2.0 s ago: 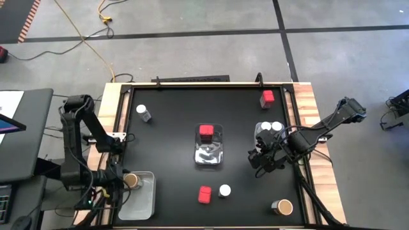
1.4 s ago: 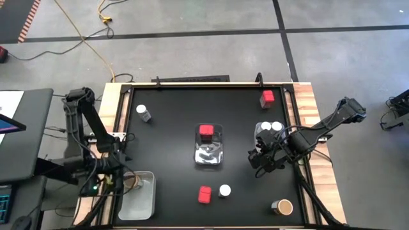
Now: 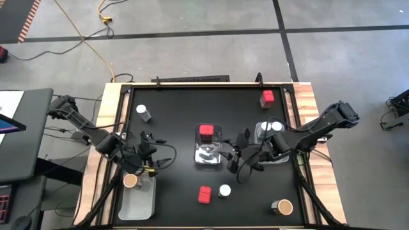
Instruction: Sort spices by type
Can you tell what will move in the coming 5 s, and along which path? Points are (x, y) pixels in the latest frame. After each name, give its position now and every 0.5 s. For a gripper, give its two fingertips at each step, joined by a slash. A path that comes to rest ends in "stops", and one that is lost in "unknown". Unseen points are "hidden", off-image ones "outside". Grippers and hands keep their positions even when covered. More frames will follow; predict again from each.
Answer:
robot's left gripper: (168, 143)/(171, 159) (168, 140)/(172, 156) (165, 139)/(167, 155) (153, 143)/(150, 160) (153, 148)/(148, 164) (155, 150)/(151, 167) stops
robot's right gripper: (218, 152)/(223, 141) (214, 159)/(219, 149) (201, 165)/(209, 156) (197, 171)/(208, 169) (201, 181)/(210, 172) (210, 186)/(202, 177) (208, 193)/(198, 188) (208, 196)/(199, 188) (210, 197)/(197, 187) (212, 194)/(197, 184) (210, 201)/(195, 196)

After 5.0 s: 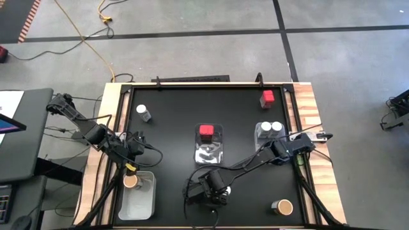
robot's right gripper: (210, 201)/(195, 196) (211, 200)/(196, 194) (211, 199)/(198, 193) (210, 199)/(199, 194) (205, 193)/(197, 186) (206, 148)/(205, 137) (208, 153)/(208, 143) (209, 152)/(210, 143) (207, 152)/(208, 143) (208, 149)/(209, 139) (207, 150)/(208, 139)

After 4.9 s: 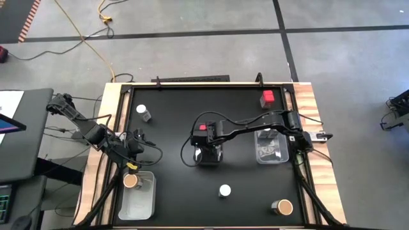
robot's left gripper: (156, 147)/(154, 163) (156, 147)/(154, 163) (156, 147)/(154, 163) (156, 147)/(154, 163) (156, 147)/(154, 163) (156, 147)/(154, 163) (156, 147)/(154, 163) (156, 147)/(154, 163) (158, 133)/(161, 149) (165, 123)/(167, 139) (164, 121)/(168, 137)
robot's right gripper: (207, 150)/(208, 139) (207, 148)/(208, 138) (207, 148)/(208, 138) (207, 148)/(208, 138) (206, 148)/(208, 138) (206, 150)/(208, 137) (208, 152)/(209, 136) (212, 148)/(214, 132) (228, 130)/(241, 118) (235, 138)/(251, 132) (235, 142)/(251, 139)

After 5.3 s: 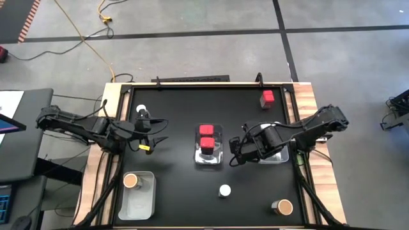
white-capped spice bottle: (144, 113) hidden hidden hidden hidden hidden hidden hidden hidden (167, 116) (172, 122)
robot's left gripper: (164, 121)/(168, 137) (158, 110)/(164, 123) (155, 108)/(161, 120) (147, 104)/(146, 118) (150, 107)/(141, 118) (149, 109)/(139, 118) (147, 109)/(139, 117) (144, 110)/(140, 116) (145, 110)/(142, 117) (159, 108)/(158, 117) (168, 118)/(167, 126)
robot's right gripper: (236, 140)/(253, 137) (240, 138)/(257, 136) (243, 138)/(259, 134) (242, 133)/(258, 127) (242, 132)/(258, 126) (242, 132)/(258, 126) (242, 132)/(258, 125) (242, 132)/(258, 125) (245, 131)/(260, 124) (245, 129)/(260, 120) (252, 142)/(266, 134)

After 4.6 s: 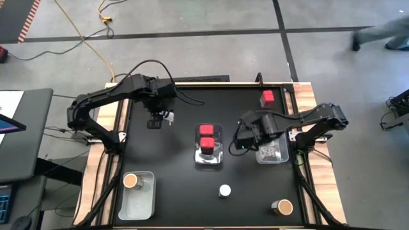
white-capped spice bottle: (167, 116) (173, 123) (197, 124) (213, 134) (218, 139) (215, 134) (212, 107) (208, 97) (206, 93) (206, 95) (206, 106)
robot's left gripper: (161, 110)/(160, 118) (169, 119)/(168, 127) (189, 120)/(190, 128) (212, 133)/(213, 141) (220, 132)/(221, 140) (221, 129)/(222, 137) (215, 101)/(218, 109) (212, 88)/(213, 95) (209, 84)/(211, 91) (211, 85)/(212, 92) (213, 86)/(214, 94)
robot's right gripper: (243, 133)/(257, 124) (255, 139)/(269, 132) (250, 131)/(255, 120) (241, 140)/(242, 124) (230, 143)/(231, 128) (223, 148)/(224, 133) (223, 141)/(225, 127) (219, 107)/(224, 97) (206, 100)/(210, 89) (204, 101)/(207, 89) (204, 102)/(205, 96)

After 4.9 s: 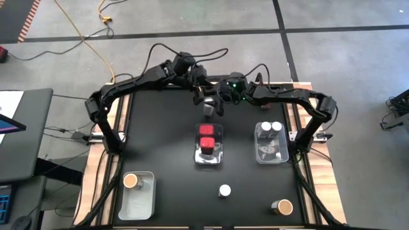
white-capped spice bottle: (209, 107) (195, 104) (190, 103) (190, 103) (190, 103) (190, 103) (190, 103) (190, 103) (190, 104) (189, 105) (197, 97)
robot's left gripper: (213, 86)/(214, 94) (209, 81)/(210, 89) (206, 82)/(208, 89) (203, 78)/(209, 90) (202, 85)/(207, 97) (187, 89)/(193, 100) (181, 95)/(189, 105) (166, 95)/(174, 105) (162, 96)/(170, 106) stops
robot's right gripper: (203, 102)/(205, 93) (208, 97)/(208, 96) (208, 100)/(208, 99) (211, 105)/(211, 104) (210, 105)/(211, 104) (210, 103)/(211, 100) (194, 98)/(199, 90) (189, 104)/(193, 94) (191, 109)/(194, 100) (192, 112)/(194, 104) (194, 106)/(196, 100)

